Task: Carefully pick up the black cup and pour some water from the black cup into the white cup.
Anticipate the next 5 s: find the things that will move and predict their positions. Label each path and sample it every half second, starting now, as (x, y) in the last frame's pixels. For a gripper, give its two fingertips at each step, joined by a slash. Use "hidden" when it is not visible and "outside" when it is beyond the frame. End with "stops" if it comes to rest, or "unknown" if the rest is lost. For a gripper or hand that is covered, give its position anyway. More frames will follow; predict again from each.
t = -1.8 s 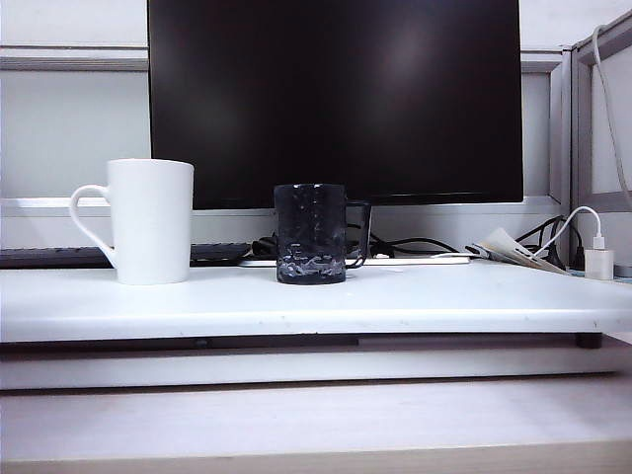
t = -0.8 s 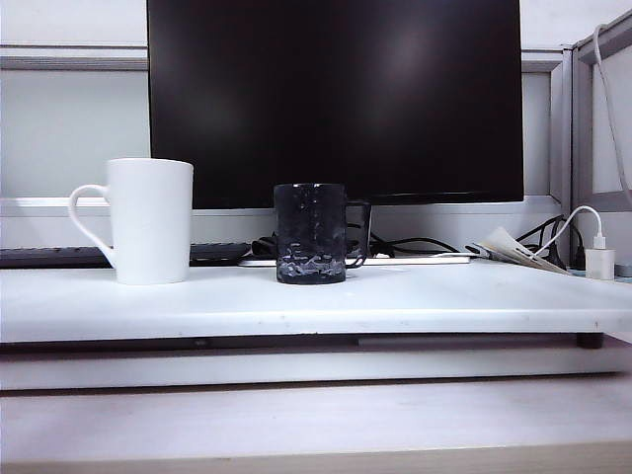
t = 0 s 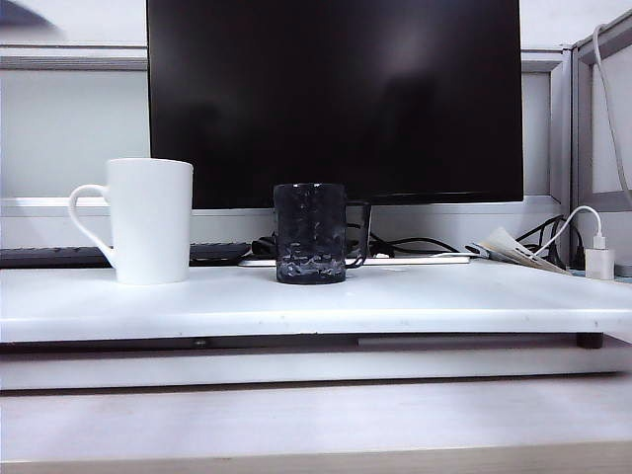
black cup: (316, 233) (316, 233) (316, 233) (316, 233) (319, 233) (330, 232) (331, 115) (289, 43) (235, 95) (222, 107) (226, 108)
robot's left gripper: (44, 21)/outside (154, 139)/(220, 109) (150, 135)/(217, 107) (148, 144)/(215, 117) (146, 150)/(214, 122) (146, 149)/(214, 124) (74, 86)/(145, 64) outside (89, 114)/(151, 84) (121, 153)/(182, 118) (105, 138)/(169, 109)
robot's right gripper: outside (402, 145)/(454, 163) (351, 218)/(404, 231) (344, 232)/(395, 241) (357, 221)/(375, 224) (365, 221)/(367, 221) (373, 96)/(376, 97) outside (265, 96)/(268, 96) (255, 79)/(258, 78) (244, 72)/(247, 71)

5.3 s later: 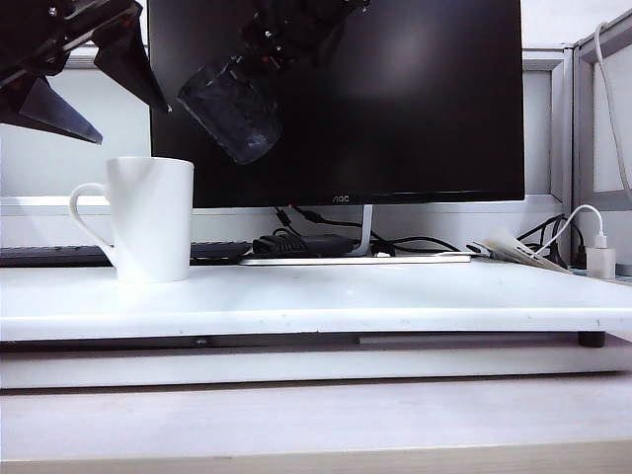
black cup: (231, 111) (216, 91) (210, 96) (209, 101) (212, 103) (213, 97) (211, 91) (208, 83) (202, 76) hidden hidden
robot's left gripper: (105, 141)/(168, 112) (99, 152)/(164, 123) (95, 159)/(161, 130) (93, 158)/(159, 131) (92, 158)/(158, 131) (91, 158)/(157, 131) (87, 158)/(154, 133) (86, 155)/(153, 130) (81, 96)/(147, 69) outside outside
robot's right gripper: (243, 72)/(245, 71) (224, 51)/(226, 49) (214, 50)/(216, 47) (209, 58)/(211, 55) (212, 59)/(213, 56) (209, 51)/(210, 48) (208, 40)/(209, 37) (204, 38)/(205, 35) outside outside outside

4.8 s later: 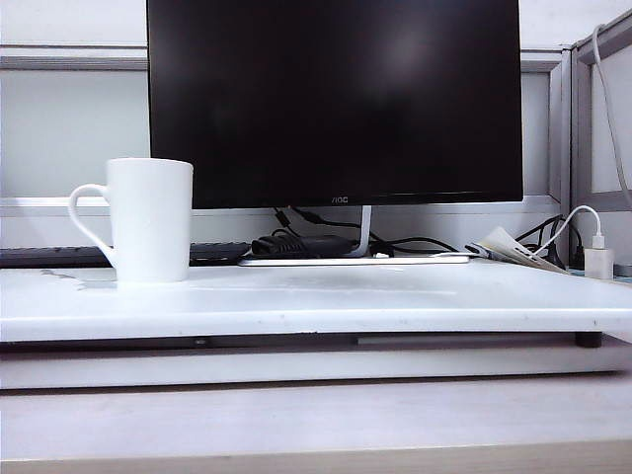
black cup: hidden (412, 159) (370, 203) (352, 228) (351, 231) (347, 233) stops
robot's left gripper: outside (28, 60)/(89, 14) (26, 73)/(86, 36) (25, 78)/(85, 41) (22, 88)/(83, 51) (22, 89)/(83, 52) (4, 24)/outside outside outside outside outside
robot's right gripper: outside (454, 147)/(457, 148) (401, 195)/(404, 196) (395, 223)/(398, 223) (393, 225)/(397, 226) (385, 224)/(412, 227) (421, 166)/(452, 171) outside (628, 60)/outside (627, 224)/outside outside

